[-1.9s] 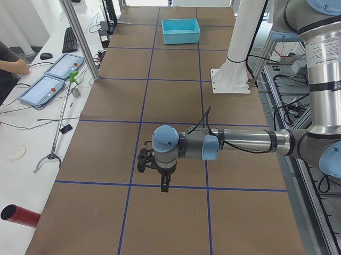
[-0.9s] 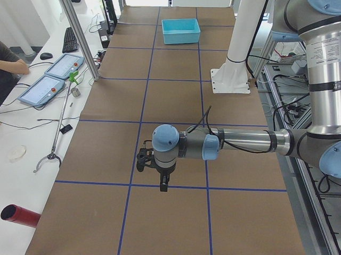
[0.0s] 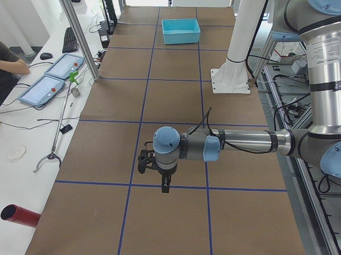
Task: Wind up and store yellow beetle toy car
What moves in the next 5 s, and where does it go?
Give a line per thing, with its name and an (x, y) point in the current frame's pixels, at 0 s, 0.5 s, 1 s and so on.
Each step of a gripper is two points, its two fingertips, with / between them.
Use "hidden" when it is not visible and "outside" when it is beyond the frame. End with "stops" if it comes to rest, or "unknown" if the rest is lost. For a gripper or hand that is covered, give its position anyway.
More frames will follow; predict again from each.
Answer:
robot's left gripper: (166, 189)/(168, 169) (161, 184)/(164, 165) (158, 172)/(162, 153) (157, 174)/(164, 156) (150, 170)/(163, 156) (152, 157)/(168, 149) (153, 145)/(169, 143) (161, 141)/(176, 142) (163, 145)/(178, 145) (162, 142)/(177, 142) (158, 143)/(173, 143)

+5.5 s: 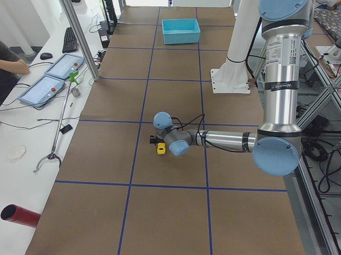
yellow beetle toy car: (161, 146) (161, 146) (162, 144) (162, 141) (159, 129) (156, 117) hidden hidden hidden hidden hidden
robot's left gripper: (156, 144)/(171, 144) (155, 145)/(169, 145) (157, 146)/(169, 145) (160, 143)/(167, 143) (156, 127)/(163, 127) (154, 113)/(161, 114) (159, 107)/(165, 108) (159, 110)/(166, 111) (161, 113)/(167, 114) (160, 115)/(167, 116) (161, 118)/(167, 119)

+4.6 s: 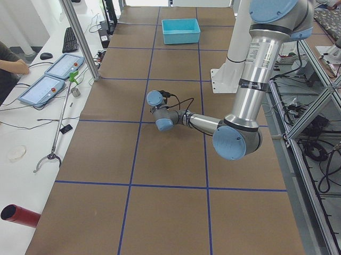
yellow beetle toy car: hidden hidden hidden hidden hidden hidden hidden hidden (167, 117) (170, 101) (175, 77)
robot's left gripper: (160, 116)/(167, 117) (161, 118)/(167, 119) (160, 120)/(167, 121) (161, 122)/(167, 122) (161, 123)/(167, 124) (161, 124)/(167, 125) (161, 125)/(167, 126) (161, 126)/(167, 127) (159, 126)/(169, 127) (157, 125)/(170, 127) (152, 125)/(166, 126)

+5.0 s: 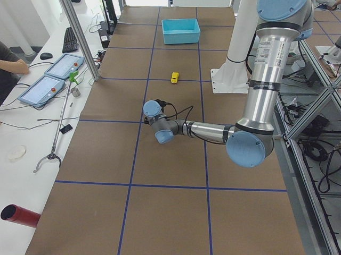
yellow beetle toy car: (175, 78) (176, 72) (177, 66) (178, 62) stops
robot's left gripper: (152, 125)/(166, 126) (143, 130)/(158, 130) (134, 155)/(150, 148) (135, 184)/(149, 169) (140, 192)/(145, 171) (134, 185)/(136, 165) (130, 181)/(134, 161) (130, 179)/(134, 160) (132, 181)/(137, 161) (136, 183)/(141, 164) (137, 184)/(142, 165)
robot's right gripper: (172, 6)/(174, 1) (172, 6)/(174, 1) (172, 6)/(174, 1) (172, 5)/(173, 1) (169, 2)/outside (162, 15)/(160, 10) (164, 25)/(159, 21) (168, 26)/(161, 22) (169, 34)/(160, 30) (177, 47)/(167, 45) (182, 55)/(172, 53)

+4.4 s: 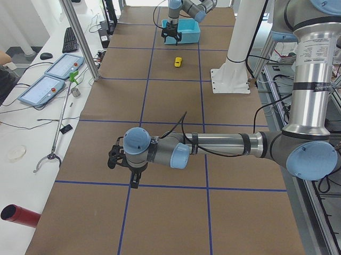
yellow beetle toy car: (178, 62) (178, 62) (178, 62) (178, 62) (178, 62) (178, 62) (176, 60) (173, 56) (170, 44) (167, 29) (168, 24)
robot's left gripper: (136, 183)/(140, 164) (137, 184)/(142, 165) (138, 185)/(142, 166) (141, 186)/(145, 167) (145, 190)/(149, 171) stops
robot's right gripper: (177, 46)/(166, 43) (182, 54)/(171, 52) (186, 57)/(175, 56) (185, 59)/(175, 57) (184, 60)/(174, 58) (183, 61)/(173, 60) (180, 62)/(175, 61) (178, 59)/(173, 57) (171, 45)/(165, 44) (169, 30)/(164, 28) (176, 22)/(172, 20)

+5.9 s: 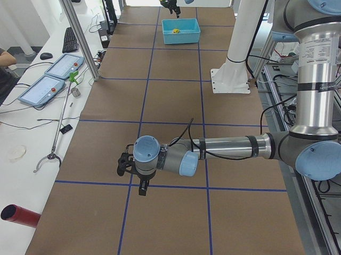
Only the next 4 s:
robot's right gripper: (178, 19)/(173, 15) (174, 7)/(172, 3) (174, 0)/outside stops

